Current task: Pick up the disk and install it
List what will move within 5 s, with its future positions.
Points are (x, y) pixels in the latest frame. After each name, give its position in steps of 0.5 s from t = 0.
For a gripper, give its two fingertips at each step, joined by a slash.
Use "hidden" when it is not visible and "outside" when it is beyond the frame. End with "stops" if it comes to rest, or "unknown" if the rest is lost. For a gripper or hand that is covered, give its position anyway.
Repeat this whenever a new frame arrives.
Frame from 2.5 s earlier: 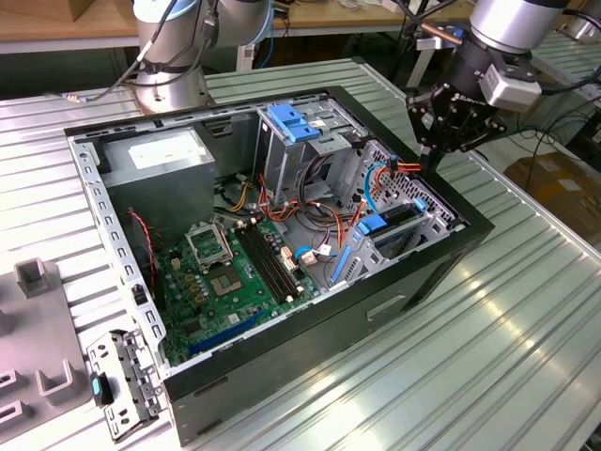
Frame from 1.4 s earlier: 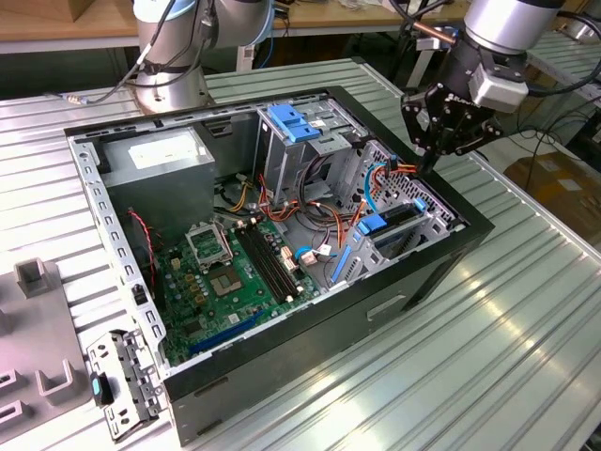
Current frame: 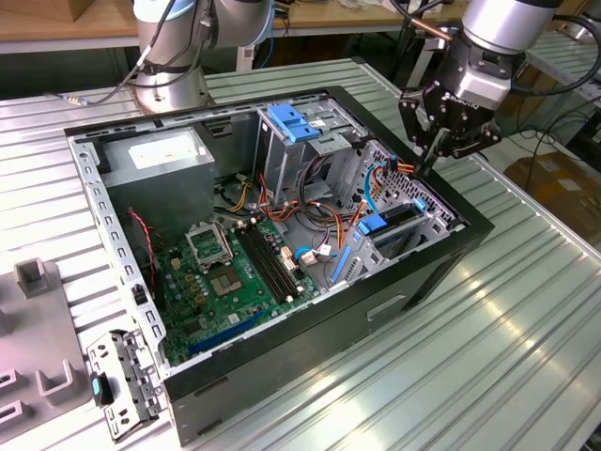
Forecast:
gripper: (420, 166)/(424, 168) (418, 167)/(423, 169) (419, 167)/(423, 169) (419, 167)/(423, 170) (419, 168)/(423, 170) (419, 168)/(423, 171) (416, 169)/(419, 172) (416, 170)/(419, 173) (415, 171)/(418, 174) (408, 173)/(412, 176) (407, 174)/(410, 177)

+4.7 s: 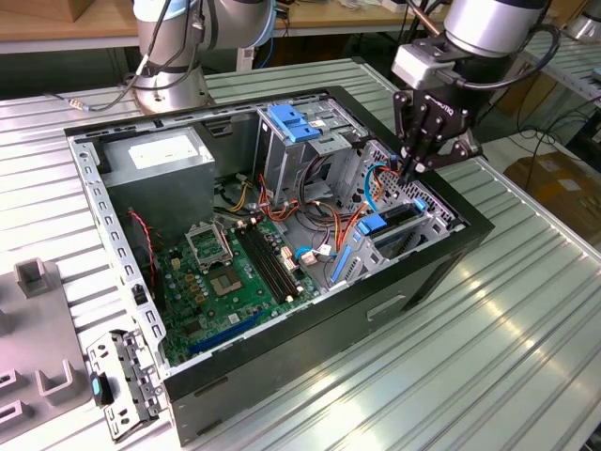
red-orange SATA power cable: (386, 172) (386, 174) (386, 176) (386, 178) (386, 181) (386, 183) (385, 186) stops
gripper: (407, 173)/(411, 177) (407, 174)/(410, 177) (408, 178)/(411, 182) (408, 183)/(411, 186) (407, 187)/(410, 190) (408, 190)/(411, 194) (405, 195)/(409, 198) stops

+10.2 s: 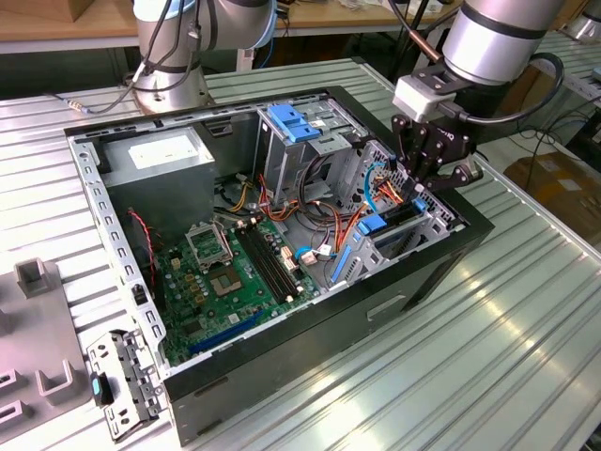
gripper: (410, 195)/(410, 195) (410, 195)/(410, 195) (407, 196)/(407, 196) (408, 190)/(409, 191) (415, 177)/(415, 177) (410, 178)/(411, 178) (409, 173)/(409, 174) (398, 163)/(399, 164) (391, 159)/(392, 159) stops

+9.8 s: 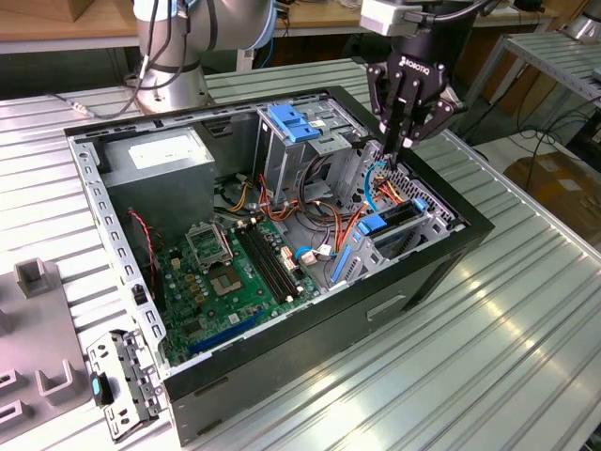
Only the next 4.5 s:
gripper: (389, 152)/(400, 160) (388, 158)/(399, 165) (387, 163)/(397, 170) (390, 168)/(395, 172) (390, 169)/(395, 172) (389, 172)/(394, 176) (391, 177)/(394, 179) (392, 179)/(396, 182) (397, 187)/(401, 189) (397, 194)/(401, 197)

